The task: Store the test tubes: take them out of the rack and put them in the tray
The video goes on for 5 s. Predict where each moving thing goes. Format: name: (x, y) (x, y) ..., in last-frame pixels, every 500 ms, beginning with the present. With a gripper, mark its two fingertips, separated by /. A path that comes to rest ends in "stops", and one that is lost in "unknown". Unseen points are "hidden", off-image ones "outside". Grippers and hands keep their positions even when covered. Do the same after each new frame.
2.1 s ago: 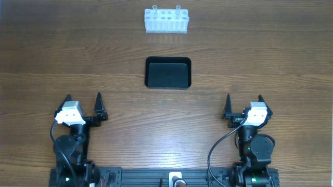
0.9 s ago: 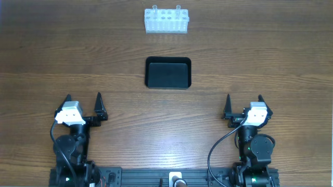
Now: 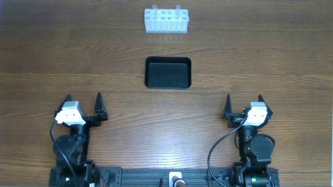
left gripper: (69, 95)/(99, 92) (69, 95)/(99, 92) (68, 87)/(99, 85) (67, 80)/(98, 78) (76, 67)/(108, 65) (100, 45)/(130, 46) (123, 25)/(152, 27) (139, 15)/(163, 16) (145, 11)/(169, 12) stops

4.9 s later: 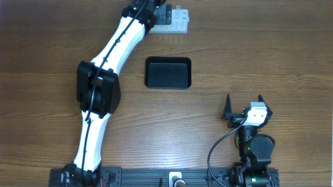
clear glass test tube: (156, 21) (156, 21) (156, 21) (156, 21) (156, 21) (157, 21) (157, 21) (156, 20) (154, 15) (151, 27) (147, 59)
left gripper: (147, 11)/(168, 12) (147, 10)/(167, 11) (148, 11)/(166, 12) (153, 13)/(159, 13) (153, 13)/(158, 13) (154, 13)/(158, 13) (154, 13)/(158, 13) (153, 12)/(157, 12) (152, 6)/(156, 6) (148, 17)/(152, 17) (144, 49)/(149, 49)

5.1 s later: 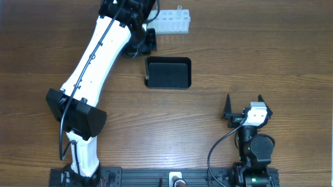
clear glass test tube: (147, 65) (148, 73) (152, 71) (153, 71) (154, 73) (154, 74) (155, 74) stops
left gripper: (144, 56)/(148, 56) (146, 62)/(150, 62) (150, 61)/(154, 61) (151, 61)/(155, 61) (152, 63)/(156, 63) (152, 64)/(156, 64) (152, 64)/(157, 64) (152, 64)/(158, 64) (149, 64)/(160, 64) (149, 49)/(164, 49) (151, 26)/(169, 26)

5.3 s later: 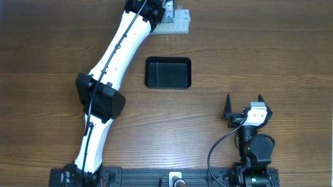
left gripper: (152, 12)/(172, 12) (146, 1)/(165, 1) (151, 2)/(171, 2) (151, 4)/(169, 4) (151, 6)/(167, 6) (152, 7)/(165, 7) (155, 8)/(160, 8) stops

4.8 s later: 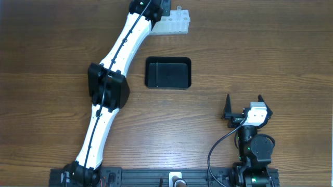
clear glass test tube: hidden hidden (159, 32) (159, 56) (160, 64) (161, 69) (162, 72) (162, 73) (164, 74) (165, 74) (167, 74)
left gripper: (155, 5)/(159, 5) (156, 7)/(160, 7) (156, 21)/(161, 21) (156, 45)/(161, 45) (157, 54)/(162, 54) (158, 59)/(163, 59) (159, 62)/(164, 62) (160, 63)/(164, 63) (159, 64)/(166, 64) (158, 58)/(171, 57) (158, 47)/(177, 46)

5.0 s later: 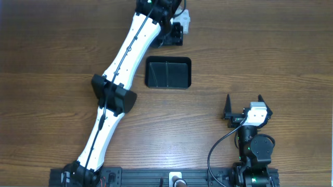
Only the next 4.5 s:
left gripper: (158, 47)/(177, 46) (151, 18)/(175, 18) (135, 18)/(161, 16) (119, 18)/(146, 13) (97, 28)/(126, 21) (71, 53)/(100, 45) (66, 74)/(90, 67) (71, 87)/(95, 80) (69, 95)/(95, 89) (65, 96)/(94, 91)

